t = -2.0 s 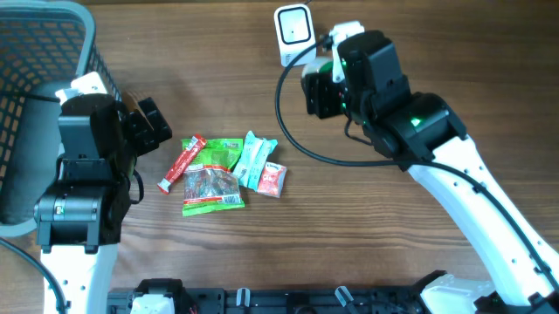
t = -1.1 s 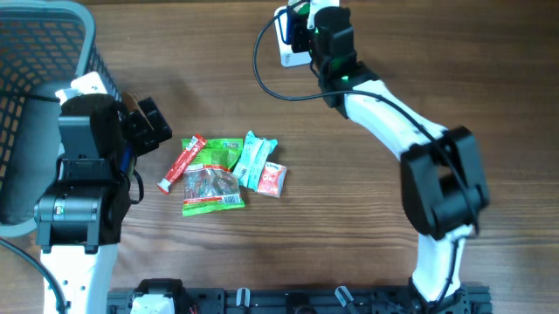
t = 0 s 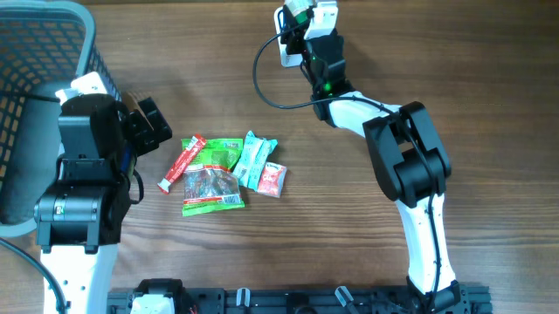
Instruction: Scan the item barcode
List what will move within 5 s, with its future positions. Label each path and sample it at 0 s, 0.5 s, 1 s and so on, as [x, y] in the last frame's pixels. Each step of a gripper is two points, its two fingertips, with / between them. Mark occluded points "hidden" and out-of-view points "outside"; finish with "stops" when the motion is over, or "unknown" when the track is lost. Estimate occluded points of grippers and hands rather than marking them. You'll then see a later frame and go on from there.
small jar with green lid: [299, 10] [302, 7] hidden hidden hidden [432, 132] stops
robot's right gripper: [286, 8]/[312, 6] [287, 4]/[312, 3] [298, 1]/[325, 1] [423, 64]/[455, 72] [419, 123]/[446, 133] [414, 126]/[454, 140] [358, 109]/[395, 119] [265, 147]/[302, 147] [252, 148]/[281, 151] [272, 169]/[286, 170] [272, 178]/[285, 180]

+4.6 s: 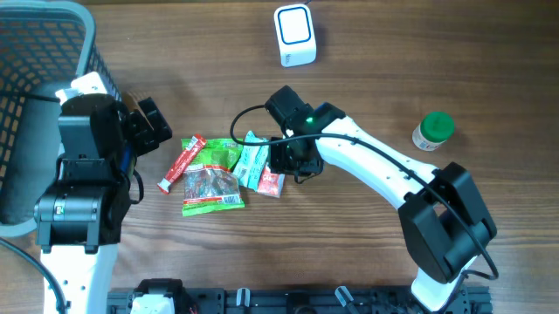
small red and white packet: [272, 180] [272, 181] [275, 178] [294, 156] [317, 134] [328, 134] [334, 143] [341, 152] [345, 147] [364, 123] [362, 37]
robot's right gripper: [273, 170]/[286, 171] [273, 180]/[284, 182] [280, 183]/[280, 183] [306, 152]/[307, 152] [328, 131]/[328, 131] [340, 137]/[339, 137] [349, 150]/[349, 150] [349, 150]/[349, 150] [359, 145]/[359, 145] [366, 141]/[367, 141] [382, 26]/[382, 27]

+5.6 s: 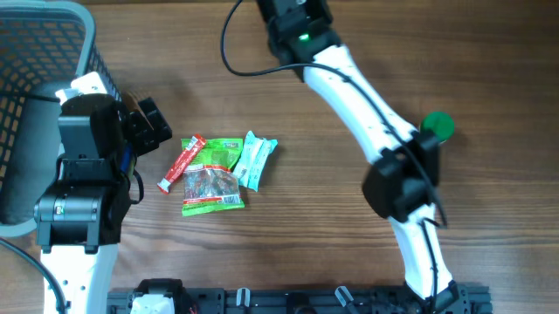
small red and white packet: hidden [312, 12] [332, 57] [353, 101] [374, 146] [381, 152] [388, 158] [394, 163] [413, 166] [426, 167] [429, 167]
robot's right gripper: [312, 0]/[312, 0] [309, 13]/[309, 13] [328, 19]/[329, 19] [394, 79]/[395, 79] [379, 141]/[380, 141] [382, 149]/[404, 147] [371, 152]/[372, 152] [380, 156]/[380, 156] [401, 151]/[401, 151] [416, 154]/[417, 154] [330, 145]/[346, 148]

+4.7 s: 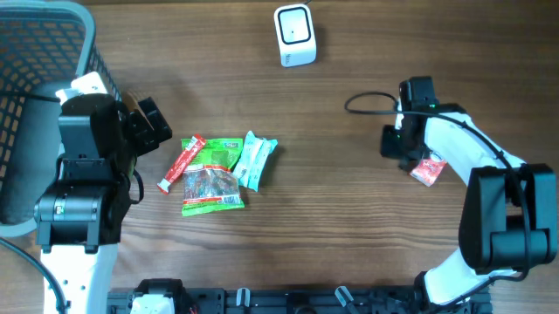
light teal packet: [254, 160] [254, 160] [254, 160] [254, 160] [267, 161] [289, 162] [310, 162] stops
robot's right gripper: [390, 151]/[393, 151] [294, 148]/[319, 153] [252, 179]/[275, 179] [252, 172]/[268, 173] [258, 177]/[258, 177] [314, 172]/[314, 172] [310, 157]/[324, 155] [303, 164]/[312, 164] [303, 174]/[320, 175] [298, 179]/[327, 178] [299, 160]/[301, 160]

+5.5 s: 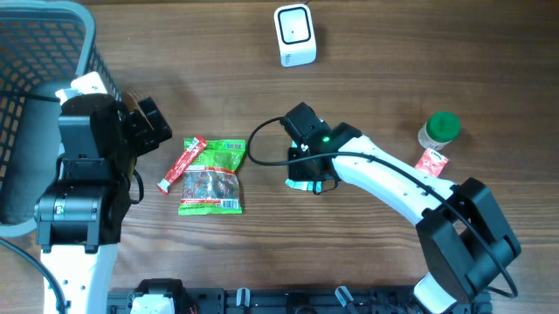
robot's right gripper: [299, 171]/[305, 171] [299, 170]/[306, 170] [298, 169]/[306, 169] [297, 172]/[305, 172] [282, 172]/[309, 172] [296, 172]/[298, 172] [305, 182]/[306, 182] [293, 194]/[299, 192] [301, 181]/[309, 178] [307, 185]/[316, 182] [308, 186]/[317, 183]

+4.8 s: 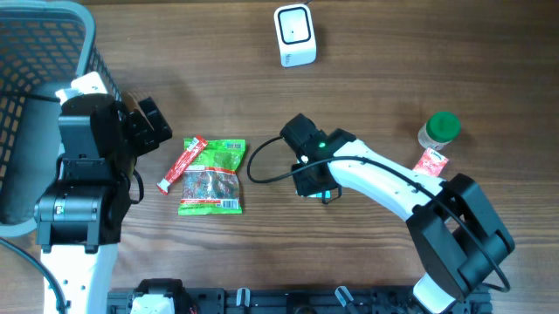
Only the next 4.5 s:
light teal packet: [311, 169] [309, 170] [308, 170] [308, 170] [308, 170] [335, 187] stops
robot's right gripper: [306, 186]/[317, 183] [300, 194]/[332, 186] [295, 189]/[332, 177] [276, 140]/[285, 137] [282, 160]/[284, 160] [329, 164]/[329, 164] [335, 150]/[365, 149] [338, 171]/[367, 167] [336, 174]/[358, 171] [337, 178]/[362, 177]

